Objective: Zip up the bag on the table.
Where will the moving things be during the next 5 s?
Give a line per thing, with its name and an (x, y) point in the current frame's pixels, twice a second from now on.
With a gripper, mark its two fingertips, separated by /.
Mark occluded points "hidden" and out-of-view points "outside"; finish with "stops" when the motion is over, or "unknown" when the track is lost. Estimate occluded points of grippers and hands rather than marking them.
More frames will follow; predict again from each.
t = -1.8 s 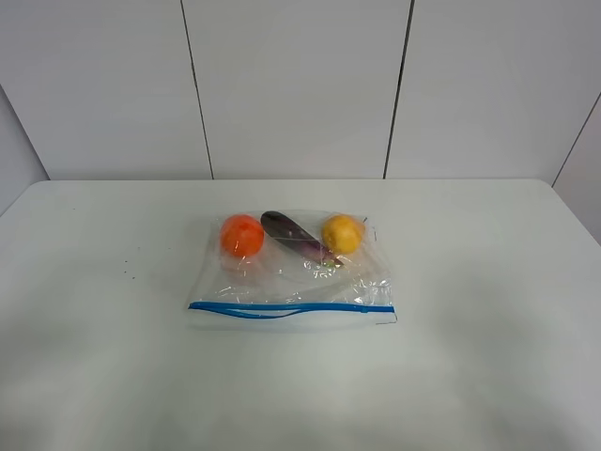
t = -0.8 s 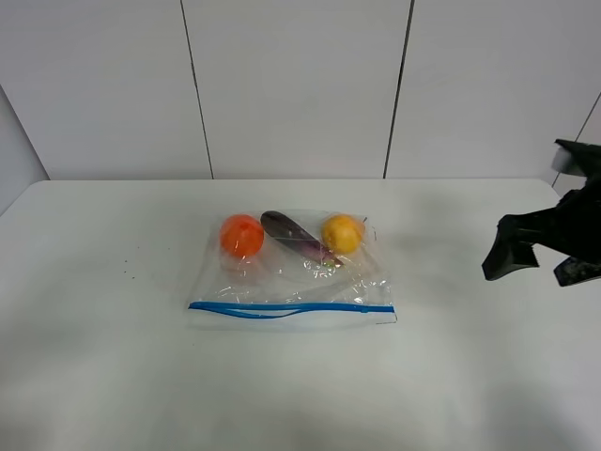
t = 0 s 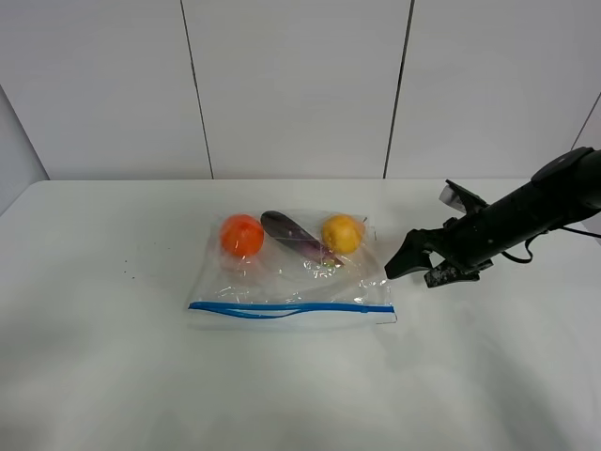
clear zip bag with blue zipper: (291, 267) (291, 267) (291, 266) (290, 264) (288, 263) (285, 257) (281, 245) (281, 235) stops
orange fruit: (241, 236) (241, 236) (241, 235) (241, 233) (241, 230) (242, 226) (245, 222) (251, 219) stops
yellow pear: (343, 234) (343, 234) (343, 234) (343, 234) (343, 235) (344, 238) (346, 242) (350, 247) stops
right gripper: (388, 278)/(427, 287) (374, 282)/(405, 294) (363, 287)/(386, 299) (362, 295)/(376, 301) (363, 300)/(369, 302) (360, 293)/(362, 295) (353, 273)/(355, 276) (351, 252)/(353, 255) stops

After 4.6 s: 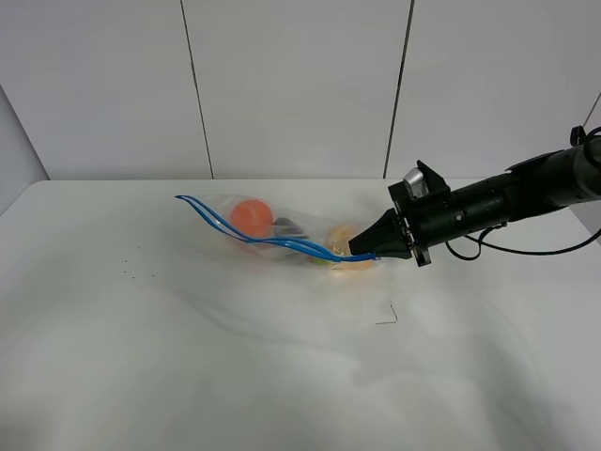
left gripper: outside (33, 193)/(8, 152) (118, 204)/(100, 163) (257, 235)/(244, 197) (330, 265)/(317, 229) (349, 278)/(338, 242) (346, 275)/(336, 241) (343, 265)/(334, 240) (341, 257)/(333, 240) (340, 253)/(334, 241) (339, 249)/(335, 243)

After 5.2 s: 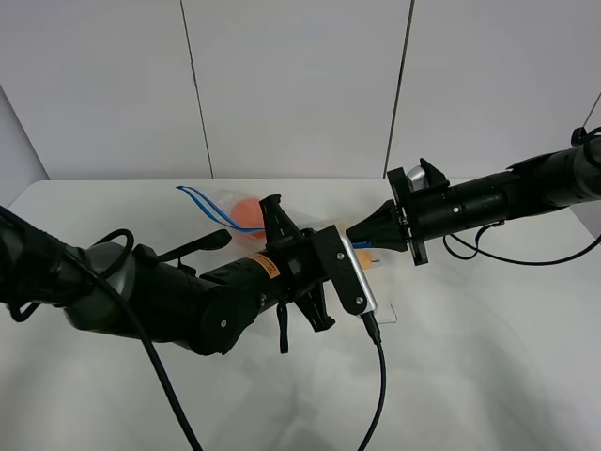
left gripper: (338, 247)/(336, 243) (336, 243)/(334, 240) (316, 225)/(314, 221) (277, 214)/(275, 211) (238, 204)/(236, 201) (222, 201)/(220, 198) (213, 201)/(211, 197) (204, 200)/(202, 196) (182, 210)/(174, 198) (159, 219)/(145, 199) (143, 236)/(120, 220)
right gripper: (348, 240)/(350, 243) (347, 237)/(348, 241) (345, 227)/(347, 231) (344, 229)/(346, 232) (344, 230)/(346, 234) (344, 231)/(346, 235) (344, 233)/(346, 236) (345, 234)/(347, 238) stops

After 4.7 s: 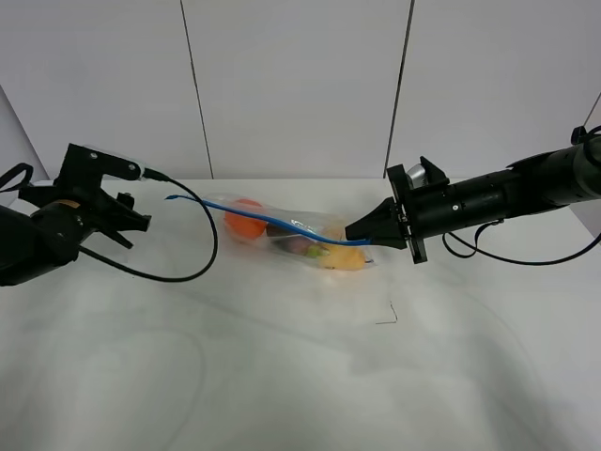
left gripper: (148, 224)/(132, 199) (140, 246)/(110, 236) (131, 269)/(87, 272) (106, 299)/(59, 308) (61, 337)/(25, 345) (18, 397)/(0, 404) outside outside outside outside outside

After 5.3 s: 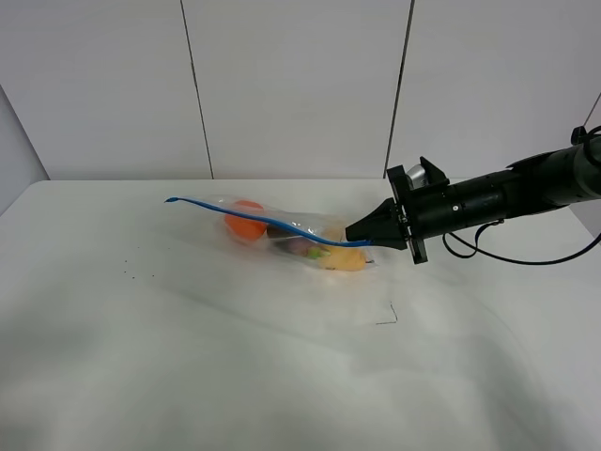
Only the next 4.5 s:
clear zip bag with blue zipper: (282, 234) (273, 269) (268, 293) stops
orange fruit: (245, 220) (239, 233) (234, 241) stops
purple eggplant: (293, 241) (289, 256) (285, 266) stops
yellow pear: (342, 250) (339, 264) (336, 273) stops
right gripper: (347, 238)/(349, 241) (373, 245)/(401, 254) (423, 245)/(476, 248) (474, 276)/(535, 274) (520, 333)/(588, 333) (573, 360)/(599, 366) outside outside outside outside

